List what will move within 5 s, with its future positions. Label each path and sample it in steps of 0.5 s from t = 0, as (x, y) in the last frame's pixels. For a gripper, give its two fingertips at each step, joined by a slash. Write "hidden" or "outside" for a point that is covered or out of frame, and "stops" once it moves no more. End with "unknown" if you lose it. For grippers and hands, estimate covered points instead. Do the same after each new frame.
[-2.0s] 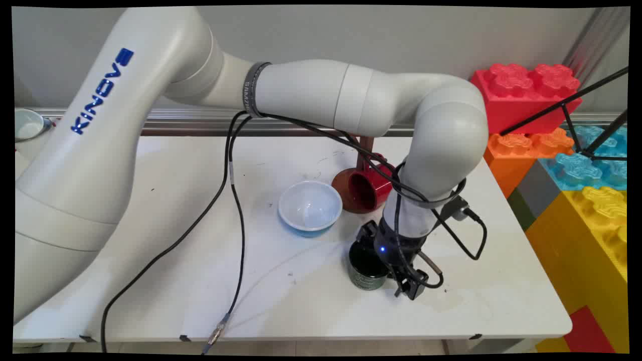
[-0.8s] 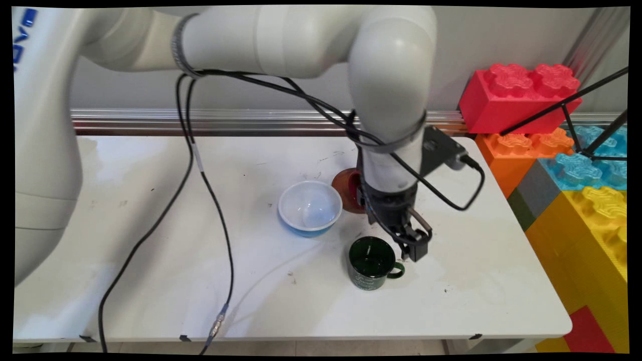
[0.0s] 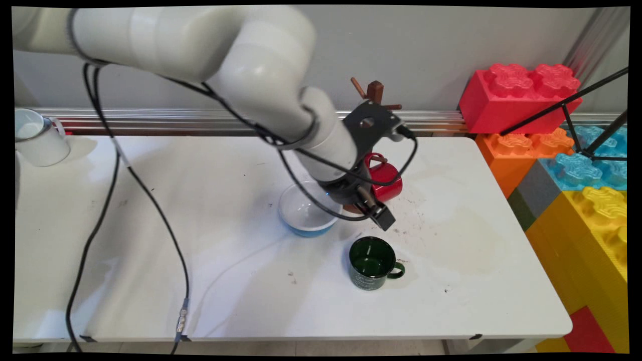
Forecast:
robot gripper: (388, 226)/(365, 189) (378, 228)/(360, 188) (380, 219)/(362, 181) (383, 209)/(366, 175) (385, 200)/(372, 169) (391, 196)/(379, 168) (396, 193)/(384, 168) (398, 193)/(387, 170) (398, 191)/(393, 180) (396, 190)/(393, 185) (392, 190)/(389, 185)

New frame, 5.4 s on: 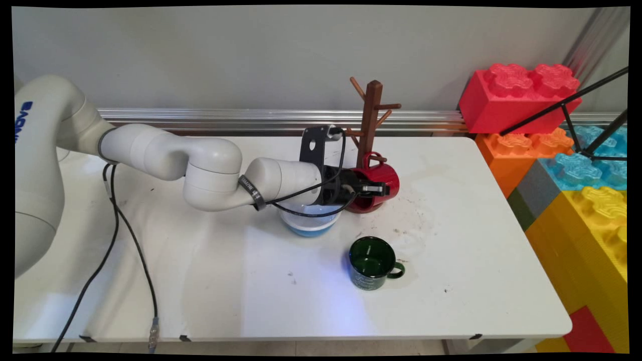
red mug: (374, 185) (385, 187) (397, 190) (406, 192) (394, 185) (382, 178) (370, 179) (358, 192) (347, 205) (325, 218) (291, 231)
robot gripper: (388, 190)/(386, 185) (400, 191)/(397, 186) (411, 192)/(409, 187) (422, 193)/(419, 188) (412, 185)/(408, 181) (402, 177)/(398, 173) (393, 178)/(389, 174) (386, 193)/(382, 189) (379, 208)/(375, 203) (355, 225)/(351, 220) (312, 245)/(309, 239)

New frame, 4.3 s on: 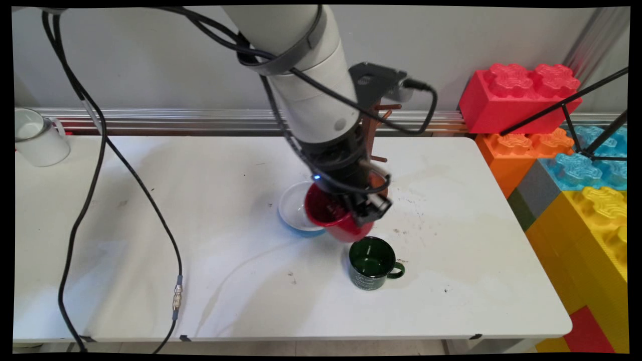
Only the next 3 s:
red mug: (341, 212) (307, 225) (273, 238) (251, 251) (247, 260) (246, 265) (252, 270)
robot gripper: (375, 216)/(371, 211) (332, 236)/(329, 230) (289, 256)/(286, 250) (259, 276)/(258, 270) (252, 287)/(251, 281) (250, 293)/(249, 287) (255, 297)/(254, 291)

